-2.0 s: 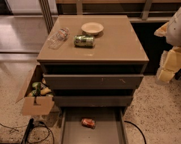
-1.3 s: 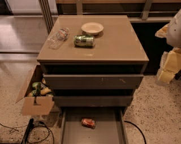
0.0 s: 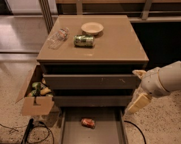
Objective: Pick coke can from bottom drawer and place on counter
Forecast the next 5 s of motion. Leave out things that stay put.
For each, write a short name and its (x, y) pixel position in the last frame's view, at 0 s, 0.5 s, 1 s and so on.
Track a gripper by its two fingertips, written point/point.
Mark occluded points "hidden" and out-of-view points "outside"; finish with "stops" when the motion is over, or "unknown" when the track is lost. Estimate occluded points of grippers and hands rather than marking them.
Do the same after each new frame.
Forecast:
robot gripper: (128, 113)/(133, 72) (126, 116)/(131, 76) (119, 125)/(127, 88) (114, 129)/(121, 94) (110, 130)/(116, 96) (107, 131)/(113, 98) (104, 132)/(111, 102) (105, 133)/(112, 105) (103, 133)/(110, 107) (100, 133)/(106, 107) (97, 132)/(103, 107)

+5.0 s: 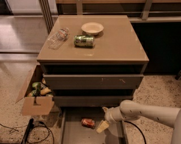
robot gripper: (97, 132)/(103, 107) (93, 131)/(98, 108) (91, 132)/(96, 110) (91, 132)/(96, 111) (89, 130)/(95, 111) (89, 130)/(95, 111) (89, 130)/(95, 111) (89, 130)/(95, 111) (89, 131)/(94, 112) (88, 132)/(94, 112) (87, 131)/(92, 114)

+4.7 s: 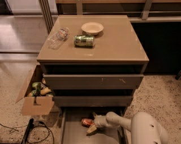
red coke can: (88, 123) (88, 123) (88, 123) (88, 122) (89, 122) (91, 122) (93, 122) (99, 119) (106, 113) (107, 112) (108, 110)
robot gripper: (88, 133)/(93, 113) (87, 130)/(92, 114) (87, 129)/(91, 116) (87, 127)/(90, 117) (88, 127)/(91, 118) (89, 127)/(92, 118) (92, 127)/(94, 117) (98, 124)/(100, 113) (105, 118)/(107, 108) (105, 118)/(107, 107) (107, 116)/(109, 104)

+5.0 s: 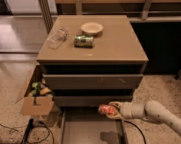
red coke can: (108, 110) (109, 103) (111, 96) (110, 92) (107, 78) (108, 66) (107, 60) (107, 53) (109, 40) (112, 39) (114, 38)
robot gripper: (107, 116)/(109, 104) (108, 110)/(109, 96) (110, 104)/(110, 89) (109, 99)/(109, 84) (106, 86)/(106, 70) (107, 73)/(108, 58) (107, 67)/(108, 52) (106, 60)/(108, 44) (108, 47)/(111, 32) (110, 45)/(113, 31) (113, 43)/(116, 30)

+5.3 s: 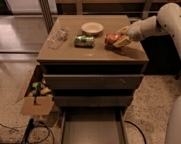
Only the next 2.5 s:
robot gripper: (113, 45)/(117, 32) (113, 45)/(117, 33) (112, 48)/(115, 35) (112, 47)/(115, 35) (111, 49)/(116, 35) (111, 50)/(116, 34)

